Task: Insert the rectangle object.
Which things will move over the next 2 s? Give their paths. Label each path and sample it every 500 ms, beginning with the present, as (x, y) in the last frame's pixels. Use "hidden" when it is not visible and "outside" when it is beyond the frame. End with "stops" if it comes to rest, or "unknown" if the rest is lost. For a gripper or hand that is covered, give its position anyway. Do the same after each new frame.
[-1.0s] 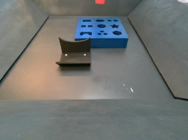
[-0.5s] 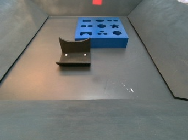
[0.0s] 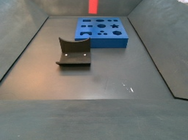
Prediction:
red rectangular peg: (93, 6) (89, 8) (85, 9) (86, 10) (88, 11)

